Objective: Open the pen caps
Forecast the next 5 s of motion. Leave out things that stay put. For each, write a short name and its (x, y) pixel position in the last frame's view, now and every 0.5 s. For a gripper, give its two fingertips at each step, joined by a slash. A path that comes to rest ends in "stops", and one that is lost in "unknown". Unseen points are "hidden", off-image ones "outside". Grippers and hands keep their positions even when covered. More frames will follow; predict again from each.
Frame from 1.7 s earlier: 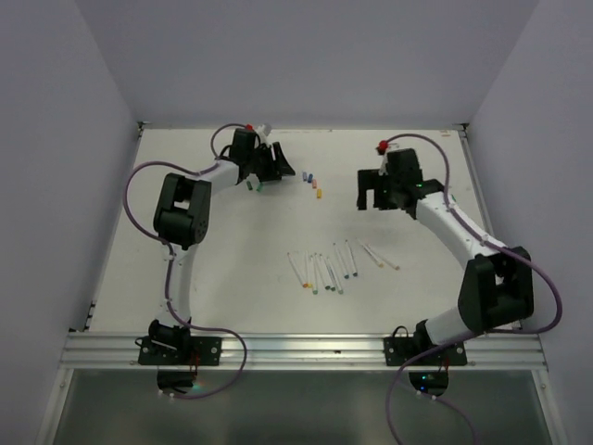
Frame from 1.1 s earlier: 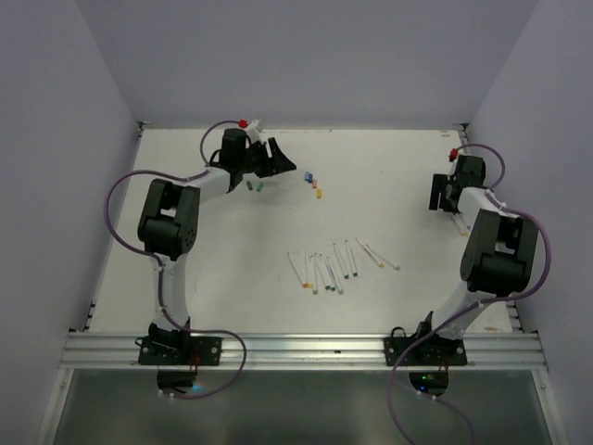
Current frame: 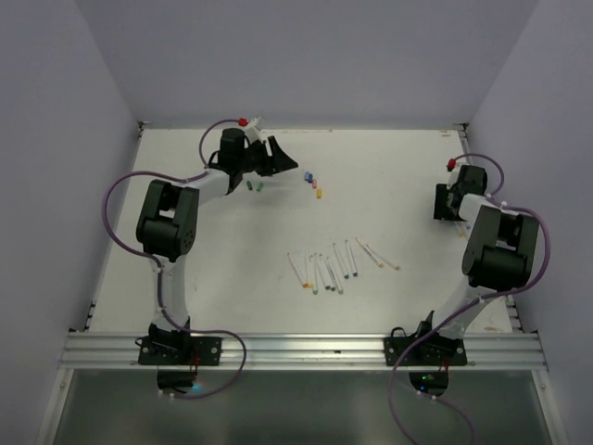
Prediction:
white pen with yellow end: (456, 222) (418, 217) (369, 217) (341, 224) (336, 224) (336, 224) (336, 223) (336, 222) (319, 214) (306, 208) (306, 208)
yellow pen cap: hidden hidden (374, 201) (353, 213) (350, 215) hidden hidden hidden hidden (297, 189) (297, 189)
robot's left gripper: (285, 167)/(297, 165) (287, 170)/(297, 168) (305, 176)/(311, 175) (311, 180)/(316, 179) (276, 155)/(289, 153) (274, 163)/(287, 161) (267, 160)/(280, 157) (267, 160)/(281, 158) (286, 171)/(293, 171) (303, 184)/(309, 184) (304, 183)/(308, 183)
robot's right gripper: (439, 215)/(454, 216) (439, 217)/(439, 217) (376, 204)/(376, 204) (350, 201)/(351, 201) (307, 209)/(333, 212) (314, 210)/(340, 216) (320, 222)/(342, 228) (334, 228)/(334, 228) (321, 225)/(321, 225) (307, 211)/(307, 211) (307, 211)/(307, 211)

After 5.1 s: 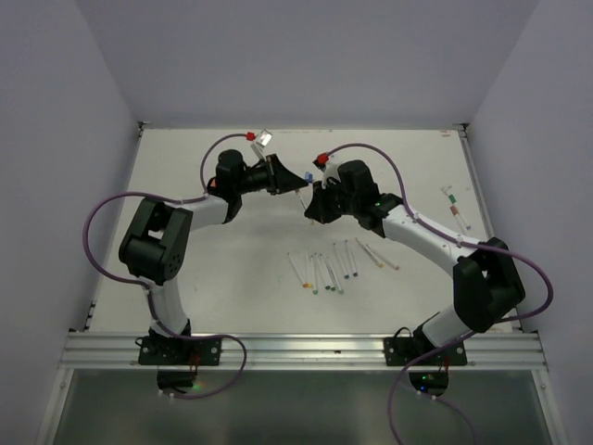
white pen with yellow end: (306, 208) (305, 208) (303, 205) (317, 230) (344, 237) (361, 250) (360, 258) stops
yellow pen cap: (297, 189) (297, 188) (297, 185) (282, 157) (281, 164) (283, 180) (283, 185) (285, 190) stops
robot's left gripper: (305, 182)/(307, 182) (306, 180)/(307, 180) (304, 175)/(305, 175) (293, 151)/(293, 151) (290, 149)/(290, 149) (287, 178)/(288, 177) (286, 181)/(288, 180) (282, 181)/(293, 177) (287, 173)/(298, 170) stops
robot's right gripper: (307, 212)/(307, 212) (295, 215)/(315, 207) (293, 204)/(294, 203) (310, 237)/(312, 236) (337, 232)/(339, 232) (358, 252)/(360, 251) (355, 257)/(362, 255) (359, 209)/(390, 206) (438, 214)/(466, 218) (439, 214)/(464, 217) (440, 213)/(461, 215)

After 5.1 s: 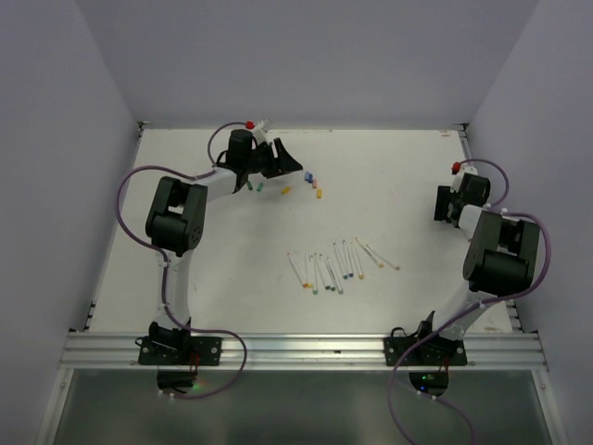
white pen with brown end: (462, 226) (462, 226) (455, 225) (428, 223) (415, 225) (404, 227) (365, 217) (336, 216) (328, 213) stops
brown pen cap: hidden hidden hidden hidden hidden hidden (348, 193) (329, 194) (322, 193) (322, 191) hidden
robot's left gripper: (291, 170)/(301, 167) (292, 171)/(302, 168) (290, 170)/(300, 167) (290, 175)/(300, 171) (296, 172)/(305, 169) (304, 170)/(313, 168) (317, 183)/(319, 182) (327, 186)/(330, 187) stops
robot's right gripper: (440, 214)/(459, 215) (442, 214)/(457, 215) (450, 214)/(451, 214) (421, 208)/(423, 208) (402, 215)/(414, 214) (408, 228)/(408, 228) (364, 208)/(364, 208) (329, 213)/(329, 213) (326, 209)/(326, 209) (321, 206)/(325, 205) (320, 206)/(320, 206)

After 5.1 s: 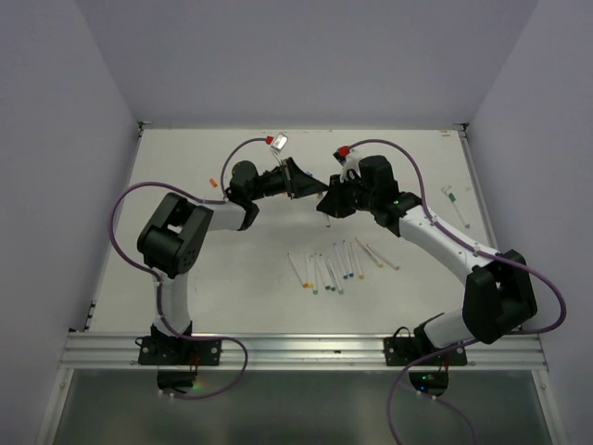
white pen with brown end: (325, 210) (326, 210) (328, 201) (328, 205) (335, 232) (360, 234) (366, 246) (363, 254) (364, 259) stops
robot's left gripper: (326, 187)/(328, 186) (326, 187)/(327, 187) (324, 183)/(325, 183) (326, 165)/(326, 165) (272, 126)/(272, 125) (280, 154)/(281, 154) (279, 177)/(279, 177) (275, 180)/(281, 178) (272, 177)/(281, 175) (281, 147)/(290, 146) (286, 153)/(294, 151)
robot's right gripper: (319, 206)/(320, 206) (321, 208)/(322, 208) (321, 207)/(322, 206) (324, 192)/(325, 191) (327, 260)/(329, 259) (364, 232)/(366, 232) (363, 250)/(364, 250) (356, 252)/(364, 250) (374, 216)/(385, 215) (434, 212)/(450, 214) (449, 212)/(467, 216)

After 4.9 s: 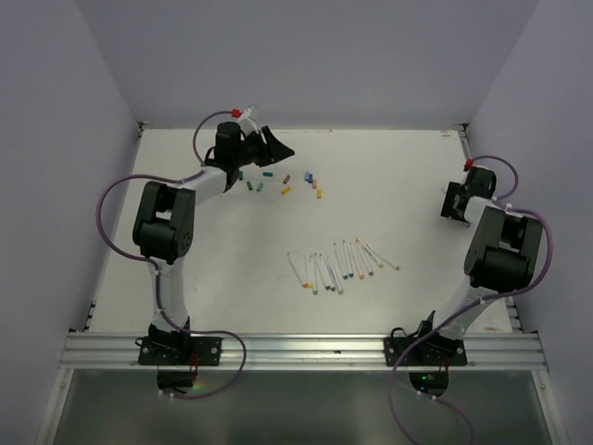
white pen with green tip: (461, 213) (461, 213) (462, 207) (439, 209) (387, 217) (347, 222) (337, 219) (334, 215) (332, 213) (333, 213) (340, 240)
green pen cap: hidden hidden hidden hidden hidden (336, 204) (326, 199) (324, 196) (323, 193) hidden hidden
robot's left gripper: (285, 154)/(293, 152) (288, 154)/(296, 152) (289, 156)/(296, 154) (290, 159)/(297, 157) (302, 182)/(309, 179) (321, 181)/(322, 179) (325, 187)/(326, 184) (327, 190)/(328, 188) (329, 190)/(329, 190) (329, 190)/(329, 190) (319, 140)/(319, 140)
robot's right gripper: (448, 213)/(466, 217) (452, 208)/(470, 212) (454, 203)/(468, 206) (459, 202)/(459, 202) (384, 186)/(384, 186) (341, 218)/(341, 218) (334, 212)/(334, 212) (331, 208)/(331, 208) (330, 205)/(330, 205) (326, 208)/(326, 207) (331, 228)/(332, 228)

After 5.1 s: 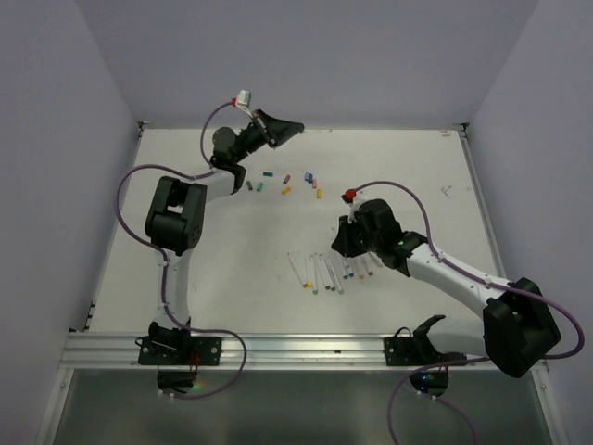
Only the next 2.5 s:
white pen with green tip: (341, 244) (353, 244) (353, 254) (352, 257) stops
green pen cap: hidden (296, 159) (289, 182) (294, 181) stops
robot's left gripper: (304, 126)/(304, 126) (302, 164)/(302, 164) (290, 182)/(290, 182) (288, 179)/(298, 179) (279, 175)/(295, 174) (266, 188)/(289, 184)
robot's right gripper: (334, 244)/(335, 243) (348, 242)/(350, 241) (346, 251)/(348, 250) (345, 251)/(349, 250) (339, 248)/(360, 243) (353, 251)/(383, 249)

